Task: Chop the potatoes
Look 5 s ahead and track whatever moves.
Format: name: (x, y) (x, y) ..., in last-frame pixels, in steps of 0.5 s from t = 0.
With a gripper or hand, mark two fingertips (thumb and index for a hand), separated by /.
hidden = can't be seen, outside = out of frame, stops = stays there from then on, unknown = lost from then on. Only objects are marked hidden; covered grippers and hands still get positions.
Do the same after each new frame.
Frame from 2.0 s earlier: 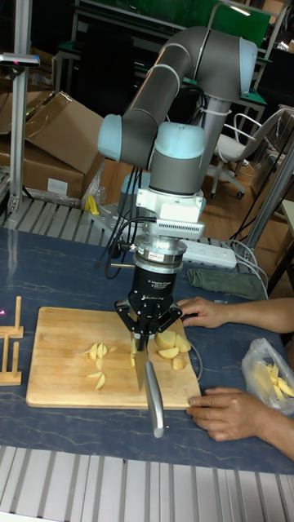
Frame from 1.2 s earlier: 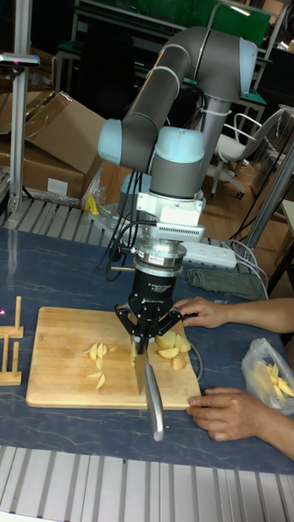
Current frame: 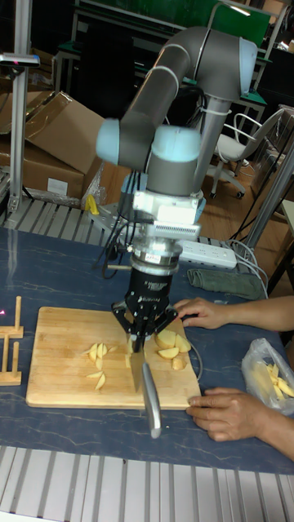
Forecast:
steel kitchen knife: (141, 374) (143, 373) (145, 371) (146, 371) (146, 373) (146, 375) (145, 377) (144, 375) (144, 372) (145, 372) (148, 373)
potato slice: (130, 346) (132, 345) (134, 343) (135, 343) (135, 345) (135, 347) (134, 348) (133, 347) (132, 343) (134, 342) (136, 344)
black two-finger gripper: (135, 352)/(138, 353) (137, 351)/(140, 351) (138, 349)/(141, 349) (139, 349)/(142, 350) (139, 351)/(142, 352) (140, 353)/(142, 354) (139, 355)/(142, 355) (138, 353)/(141, 354) (137, 350)/(140, 351) (139, 350)/(142, 350) (142, 351)/(144, 351)

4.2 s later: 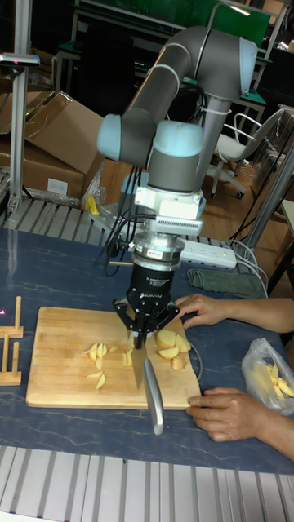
steel kitchen knife: (143, 371) (147, 372) (147, 374) (146, 376) (145, 377) (144, 378) (143, 379) (143, 375) (143, 372) stops
potato slice: (131, 342) (135, 343) (135, 344) (134, 346) (133, 348) (132, 349) (132, 349) (131, 345) (131, 342) stops
black two-finger gripper: (137, 349)/(140, 350) (140, 350)/(143, 351) (141, 352)/(144, 352) (139, 354)/(142, 354) (138, 355)/(141, 356) (138, 356)/(140, 356) (137, 357)/(140, 357) (136, 353)/(139, 353) (136, 350)/(139, 350) stops

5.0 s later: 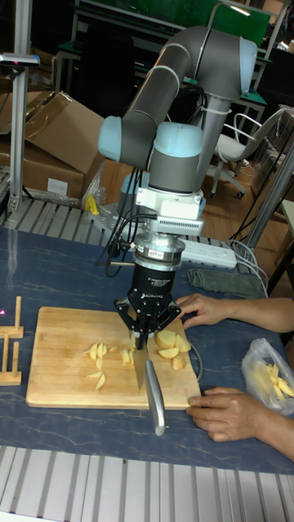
steel kitchen knife: (145, 372) (145, 372) (146, 373) (146, 373) (146, 375) (145, 376) (145, 378) (150, 370) (152, 369) (151, 374) (149, 377)
potato slice: (133, 342) (134, 342) (134, 343) (134, 343) (134, 344) (134, 346) (133, 348) (138, 341) (140, 340) (139, 344) (137, 347)
black two-finger gripper: (138, 350)/(141, 350) (139, 350)/(142, 351) (140, 351)/(142, 352) (140, 351)/(143, 352) (140, 353)/(142, 353) (139, 354)/(142, 355) (139, 356)/(142, 357) (144, 348)/(146, 348) (146, 347)/(148, 347) (145, 352)/(147, 352) (143, 354)/(146, 355)

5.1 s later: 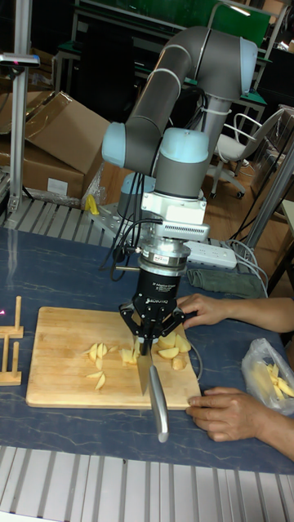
steel kitchen knife: (149, 378) (149, 377) (149, 377) (149, 379) (148, 381) (150, 376) (151, 369) (151, 372) (151, 375) (151, 378) (151, 381)
potato slice: (137, 348) (137, 347) (138, 347) (137, 350) (137, 352) (138, 347) (139, 340) (139, 343) (139, 346) (139, 349) (138, 351)
black two-finger gripper: (143, 355)/(146, 355) (143, 355)/(146, 355) (144, 355)/(146, 355) (143, 357)/(146, 358) (143, 360)/(145, 360) (144, 354)/(146, 355) (145, 347)/(148, 348) (145, 350)/(148, 351) (146, 353)/(148, 354) (145, 356)/(148, 357) (145, 359)/(148, 360)

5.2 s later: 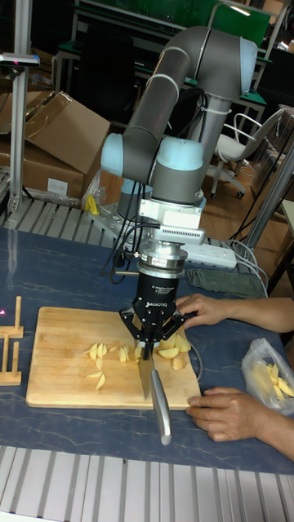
steel kitchen knife: (151, 382) (153, 370) (153, 363) (150, 363) (147, 363) (149, 364) (150, 365) (153, 366) (158, 369) (163, 371) (162, 374)
potato slice: (138, 351) (141, 339) (142, 331) (140, 330) (138, 330) (140, 330) (142, 331) (143, 332) (146, 335) (148, 338) (147, 340)
black two-finger gripper: (145, 360)/(147, 361) (148, 348)/(150, 348) (148, 340)/(151, 341) (145, 340)/(148, 341) (143, 340)/(146, 340) (145, 340)/(147, 341) (147, 341)/(149, 341) (149, 342)/(152, 342) (152, 345)/(155, 345) (156, 348)/(158, 348) (155, 351)/(157, 351)
hand on the right: (204, 392)/(188, 401) (204, 392)/(188, 401) (194, 384)/(179, 392) (168, 362)/(158, 370) (148, 345)/(141, 353) (147, 348)/(142, 356) (146, 350)/(143, 359) (156, 357)/(151, 369) (181, 373)/(170, 392) (206, 389)/(189, 414) (205, 391)/(189, 413)

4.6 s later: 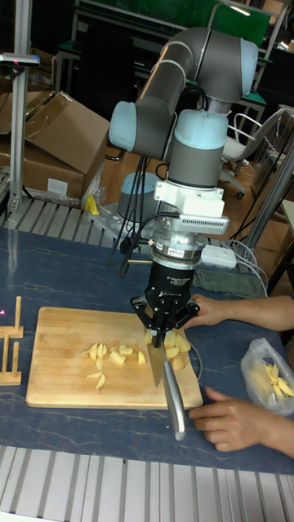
steel kitchen knife: (163, 371) (162, 374) (160, 378) (159, 381) (159, 382) (159, 382) (158, 380) (158, 380) (158, 379) (156, 374) (155, 369)
potato slice: (148, 338) (147, 341) (145, 345) (143, 348) (143, 349) (142, 349) (142, 348) (142, 349) (142, 348) (141, 343) (139, 338)
black two-finger gripper: (156, 348)/(158, 348) (154, 351)/(157, 352) (153, 355)/(155, 355) (151, 358)/(154, 359) (151, 359)/(154, 360) (150, 359)/(153, 359) (149, 358)/(152, 358) (149, 358)/(152, 358) (149, 357)/(152, 357) (148, 352)/(150, 352) (146, 347)/(148, 347)
hand on the right: (206, 389)/(189, 414) (205, 391)/(189, 413) (204, 394)/(190, 412) (203, 396)/(190, 411) stops

